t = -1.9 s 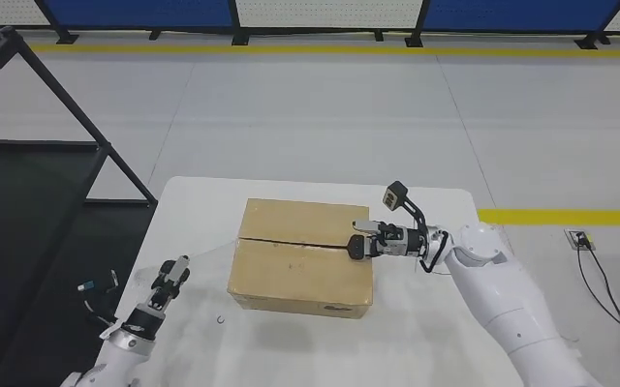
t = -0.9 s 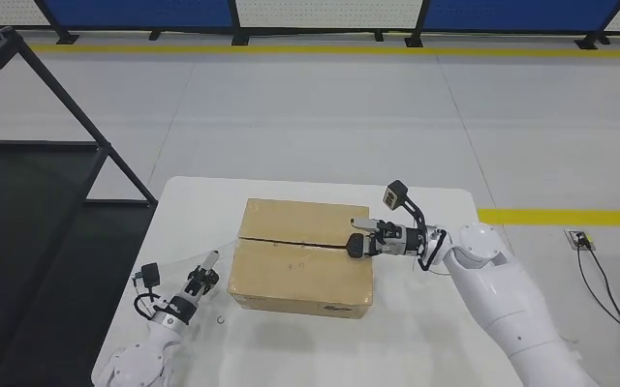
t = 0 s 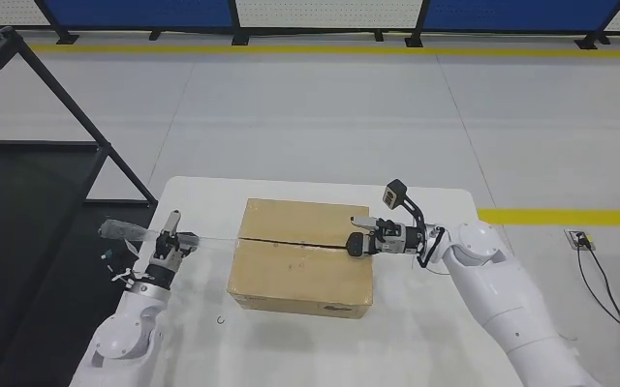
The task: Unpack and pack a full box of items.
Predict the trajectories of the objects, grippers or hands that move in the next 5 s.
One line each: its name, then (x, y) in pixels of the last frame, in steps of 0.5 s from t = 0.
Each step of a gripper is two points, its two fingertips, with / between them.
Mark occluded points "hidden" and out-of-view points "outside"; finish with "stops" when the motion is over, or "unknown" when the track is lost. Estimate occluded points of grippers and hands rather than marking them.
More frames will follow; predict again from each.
clear packing tape strip: (169, 238) (151, 220) (147, 204) (193, 197) (241, 205) (290, 235) (303, 239) stops
robot's left gripper: (190, 235)/(175, 211) (184, 221)/(164, 201) (183, 213)/(167, 197) (200, 209)/(199, 199) (232, 212)/(243, 208) (253, 219)/(269, 216) (259, 218)/(276, 214) (226, 206)/(224, 201) (163, 228)/(148, 222) (206, 232)/(206, 227) (210, 237)/(211, 233)
robot's right gripper: (353, 217)/(348, 245) (354, 215)/(350, 245) (355, 217)/(350, 247) (359, 215)/(352, 246) (369, 212)/(357, 244) (387, 212)/(367, 248) (401, 218)/(378, 255) (398, 220)/(375, 252) (399, 225)/(374, 245) (381, 194)/(376, 216) (356, 189)/(362, 208)

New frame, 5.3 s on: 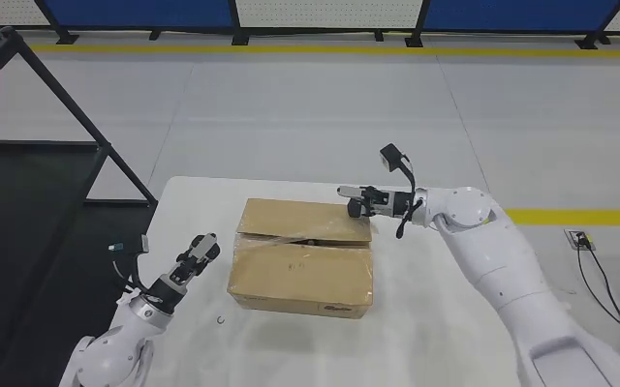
clear packing tape strip: (303, 237) (303, 238) (303, 244) (303, 245) stops
robot's left gripper: (210, 240)/(212, 235) (212, 240)/(214, 235) (215, 239)/(217, 234) (215, 241)/(218, 236) (223, 242)/(228, 238) (220, 243)/(223, 240) (222, 242)/(225, 238) (221, 241)/(224, 236) (221, 240)/(225, 234) (213, 239)/(214, 233) (198, 243)/(195, 238)
robot's right gripper: (339, 189)/(350, 206) (339, 200)/(342, 214) (351, 229)/(347, 235) (379, 241)/(364, 243) (402, 234)/(373, 235) (360, 223)/(354, 243) (356, 232)/(353, 247) (349, 225)/(351, 243) (345, 227)/(348, 245) (324, 229)/(333, 247) (307, 226)/(318, 245)

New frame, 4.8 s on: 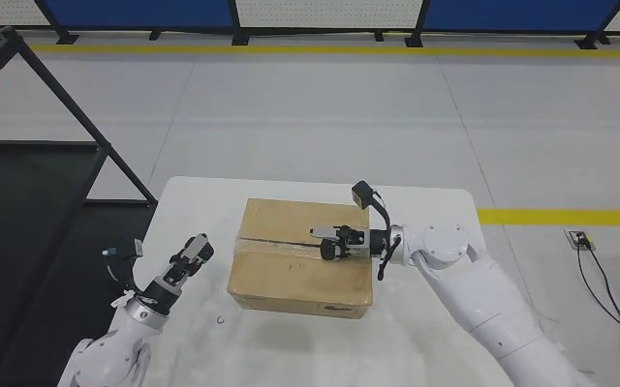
robot's left gripper: (204, 241)/(203, 235) (186, 247)/(179, 241) (174, 252)/(164, 246) (166, 255)/(153, 249) (161, 259)/(146, 254) (164, 260)/(150, 255) (174, 254)/(163, 250) (186, 251)/(178, 245) (191, 248)/(185, 242) (197, 245)/(193, 238) (202, 242)/(200, 235)
robot's right gripper: (312, 230)/(323, 247) (296, 221)/(308, 245) (271, 216)/(287, 243) (253, 216)/(273, 243) (236, 220)/(260, 244) (232, 228)/(257, 250) (261, 224)/(277, 245) (289, 229)/(297, 251) (318, 234)/(327, 251) (354, 229)/(355, 250) (378, 226)/(372, 249)

